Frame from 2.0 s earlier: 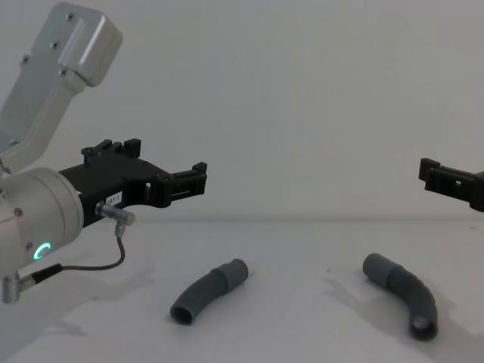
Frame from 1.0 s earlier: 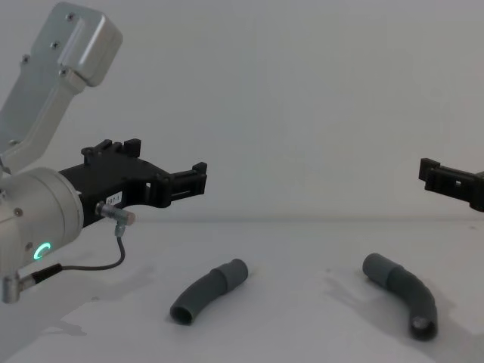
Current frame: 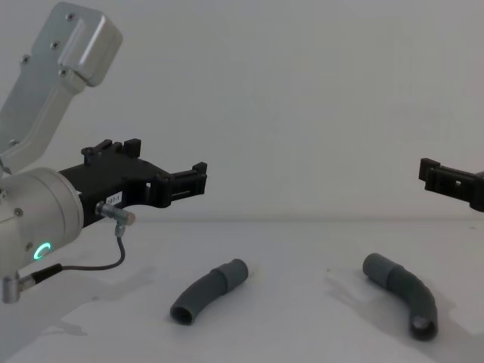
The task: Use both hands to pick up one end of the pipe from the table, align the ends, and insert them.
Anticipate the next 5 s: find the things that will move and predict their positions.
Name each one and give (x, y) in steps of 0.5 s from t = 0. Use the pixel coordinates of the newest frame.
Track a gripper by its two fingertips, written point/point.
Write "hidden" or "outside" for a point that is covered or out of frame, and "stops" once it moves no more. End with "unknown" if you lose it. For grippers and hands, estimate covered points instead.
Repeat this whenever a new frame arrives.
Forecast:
robot's left gripper: (143, 144)/(206, 169) (157, 154)/(217, 181) (188, 183)/(238, 215) (196, 215)/(243, 245) (198, 237)/(245, 265) (198, 251)/(246, 277) (201, 261)/(250, 287) (209, 267)/(248, 287) (220, 273)/(238, 282) stops

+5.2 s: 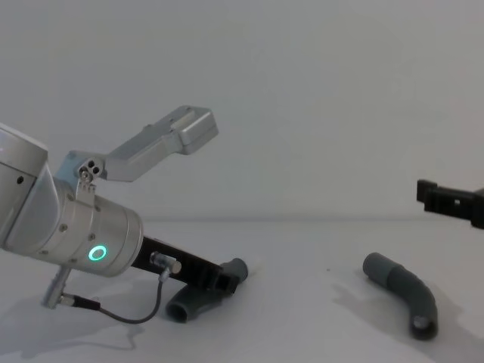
robot's right gripper: (426, 189)/outside (424, 243)/outside (420, 269)/(474, 241) (413, 278)/(465, 251) (402, 281)/(454, 256) (389, 292)/(441, 269) (377, 298)/(429, 275) (374, 304)/(426, 282) (381, 303)/(416, 288) (393, 299)/(408, 293) (393, 300)/(408, 293)

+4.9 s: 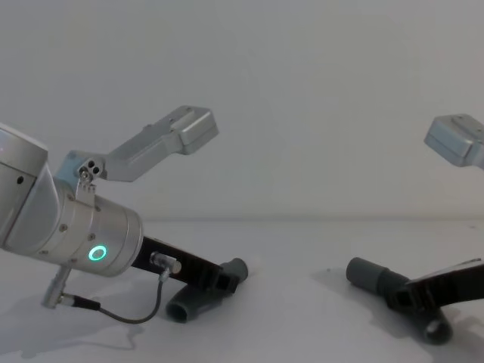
gray hose with white connector: (210, 287) (215, 263) (214, 227) (216, 206) (221, 193) (224, 189) (229, 187) (232, 187) (232, 186) (237, 191) (244, 196)
gray hose with socket end: (402, 296) (403, 273) (407, 232) (411, 214) (415, 212) (411, 206) (404, 201) (401, 199) (401, 198) (401, 191) (402, 185)
robot's left gripper: (220, 273)/(238, 282) (227, 254)/(244, 265) (228, 210)/(244, 222) (228, 191)/(242, 204) (239, 177)/(250, 191) (245, 174)/(253, 190) (252, 171)/(259, 188) (257, 171)/(263, 188) (256, 169)/(261, 186) (260, 174)/(266, 192) (270, 181)/(276, 198)
robot's right gripper: (393, 300)/(408, 293) (393, 282)/(408, 275) (395, 231)/(409, 222) (399, 216)/(411, 204) (402, 220)/(410, 205) (400, 215)/(407, 200) (389, 208)/(396, 192) (385, 207)/(391, 191) (385, 209)/(392, 193) (383, 197)/(390, 181) (375, 179)/(381, 162)

